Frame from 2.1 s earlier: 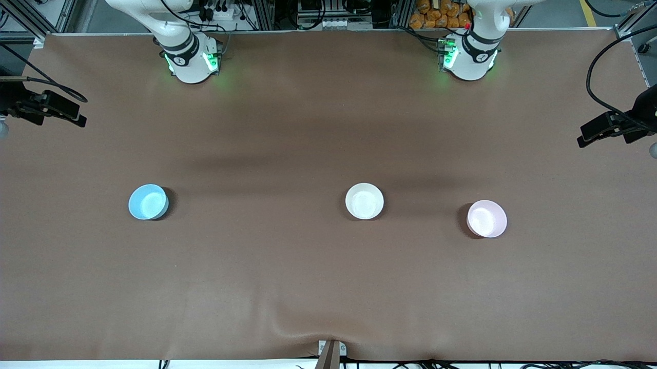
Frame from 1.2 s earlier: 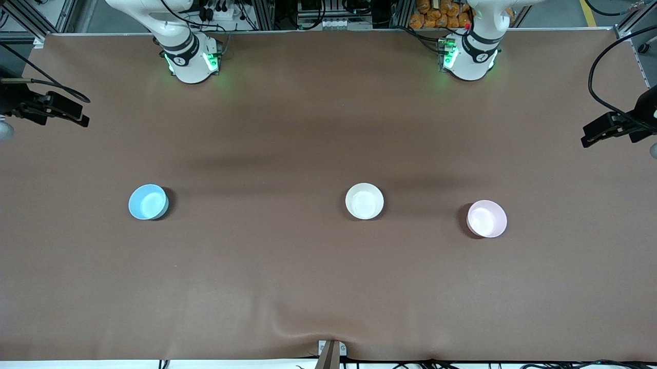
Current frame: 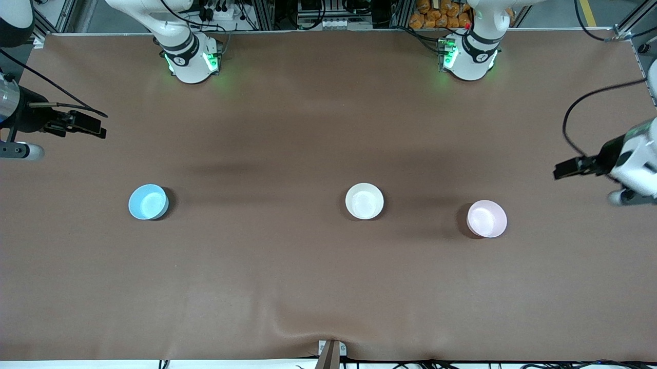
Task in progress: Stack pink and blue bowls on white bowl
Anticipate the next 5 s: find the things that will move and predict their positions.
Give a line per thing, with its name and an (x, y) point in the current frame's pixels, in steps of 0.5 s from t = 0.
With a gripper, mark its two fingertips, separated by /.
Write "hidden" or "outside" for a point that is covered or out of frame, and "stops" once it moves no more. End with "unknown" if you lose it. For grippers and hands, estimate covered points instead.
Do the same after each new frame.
pink bowl: (487, 219) (487, 219) (487, 219) (487, 219) (487, 219) (479, 219) (442, 209) (387, 190) (369, 190) (366, 193) (365, 195)
robot's left gripper: (556, 176)/(594, 172) (528, 208)/(560, 204) (515, 222)/(545, 218) (500, 223)/(524, 220) (499, 218)/(509, 217) (501, 219)/(502, 219) (463, 210)/(464, 210) (402, 187)/(403, 187) (386, 188)/(387, 188) (384, 191)/(385, 191) (382, 194)/(382, 194)
robot's right gripper: (67, 133)/(104, 134) (70, 135)/(106, 136) (74, 138)/(110, 139) (91, 155)/(123, 157) (95, 178)/(125, 182) (83, 191)/(109, 199) (86, 202)/(110, 212) (111, 205)/(133, 214) (133, 197)/(152, 203) (136, 202)/(137, 203) (124, 204)/(125, 204)

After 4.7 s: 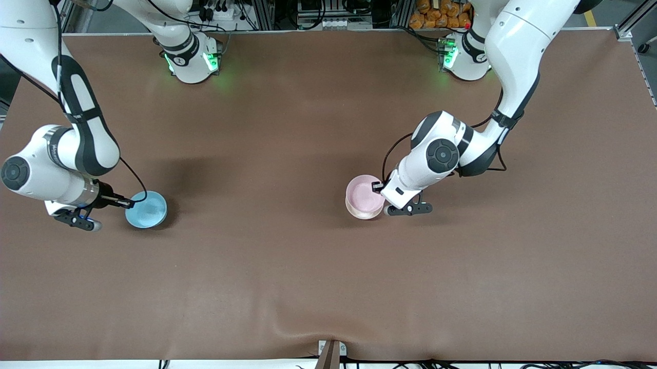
blue bowl: (146, 210) (143, 210) (167, 209) (211, 206) (270, 194) (303, 192) (333, 191) (363, 191) (364, 196) stops
robot's left gripper: (383, 192)/(383, 192) (381, 194)/(382, 194) (375, 197)/(387, 196) (409, 214)/(436, 209) (481, 191)/(514, 183) (536, 166)/(575, 159) (546, 152)/(587, 146) (548, 144)/(589, 138) (553, 150)/(592, 143) stops
robot's right gripper: (131, 204)/(131, 204) (124, 204)/(124, 204) (151, 203)/(152, 203) (192, 200)/(193, 200) (256, 185)/(257, 185) (317, 180)/(318, 180) (348, 171)/(349, 171) (352, 178)/(352, 178) (350, 184)/(351, 184) (347, 181)/(353, 188) (322, 189)/(343, 207)

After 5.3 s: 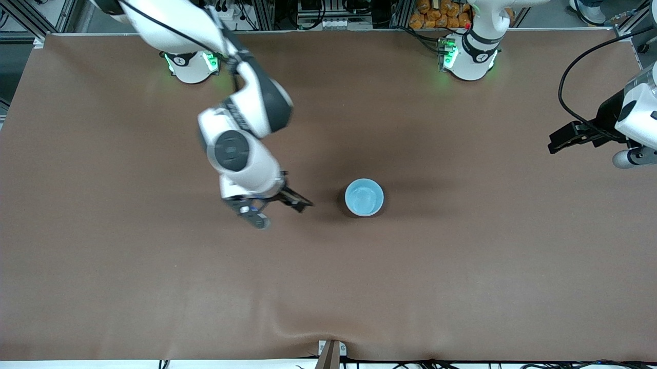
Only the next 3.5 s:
robot's left gripper: (552, 150)/(592, 143) (552, 151)/(591, 144) (553, 152)/(593, 145) (553, 152)/(593, 145) (554, 147)/(594, 140) (564, 123)/(606, 116) stops
robot's right gripper: (273, 188)/(297, 206) (200, 186)/(230, 197) (110, 170)/(142, 172) (53, 136)/(90, 134) (41, 118)/(79, 118) stops

